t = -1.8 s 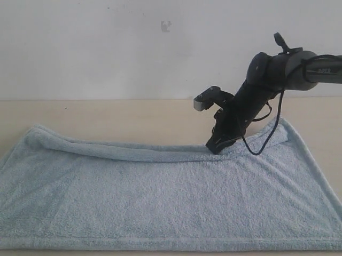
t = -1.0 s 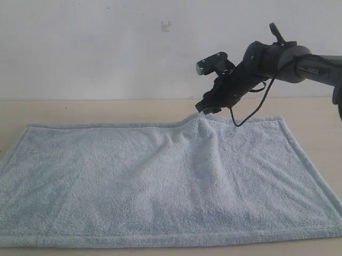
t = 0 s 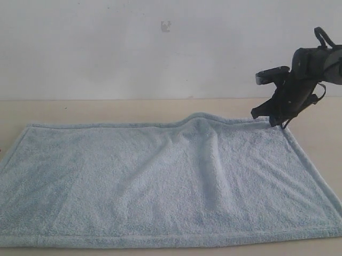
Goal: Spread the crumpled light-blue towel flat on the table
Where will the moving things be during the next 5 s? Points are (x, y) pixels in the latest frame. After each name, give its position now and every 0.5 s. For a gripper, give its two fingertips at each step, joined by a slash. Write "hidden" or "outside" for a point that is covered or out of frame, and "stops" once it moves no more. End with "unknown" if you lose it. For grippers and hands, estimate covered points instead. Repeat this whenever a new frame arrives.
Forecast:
light-blue towel: (167, 185) (167, 185) (167, 185) (169, 184) (172, 184) (173, 184) (173, 184) (173, 184) (174, 186) (176, 188) (177, 188)
robot's left gripper: outside outside outside outside outside outside outside/(6, 177) outside/(12, 177) outside/(12, 177) outside/(12, 177) (11, 190)/(21, 189)
robot's right gripper: (272, 124)/(276, 123) (275, 122)/(275, 122) (277, 128)/(277, 128) (298, 130)/(298, 130) (302, 107)/(302, 107) (335, 174)/(335, 174) (341, 209)/(341, 209) outside outside outside (319, 169)/(319, 169)

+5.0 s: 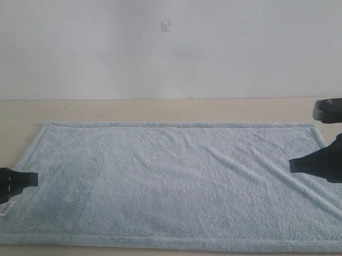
robot's left gripper: (11, 190)/(21, 189) (9, 166)/(11, 166) (23, 169)/(25, 168) (27, 185)/(29, 185) (14, 188)/(16, 188) (12, 157)/(14, 157) outside outside outside outside outside
robot's right gripper: (319, 169)/(319, 169) (283, 173)/(283, 173) (279, 169)/(279, 169) (278, 167)/(278, 167) (276, 166)/(276, 166) (275, 165)/(275, 165) (265, 165)/(265, 165) (257, 167)/(257, 167) stops

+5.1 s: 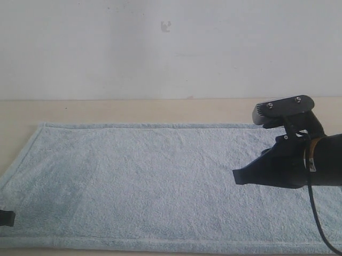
robot's right gripper: (257, 167)/(257, 167) (256, 166)/(257, 166) (250, 157)/(250, 157) (280, 88)/(280, 88) (314, 81)/(314, 81) (328, 124)/(328, 124) (328, 125)/(329, 125) (328, 125)/(328, 125) (311, 145)/(311, 145) outside outside

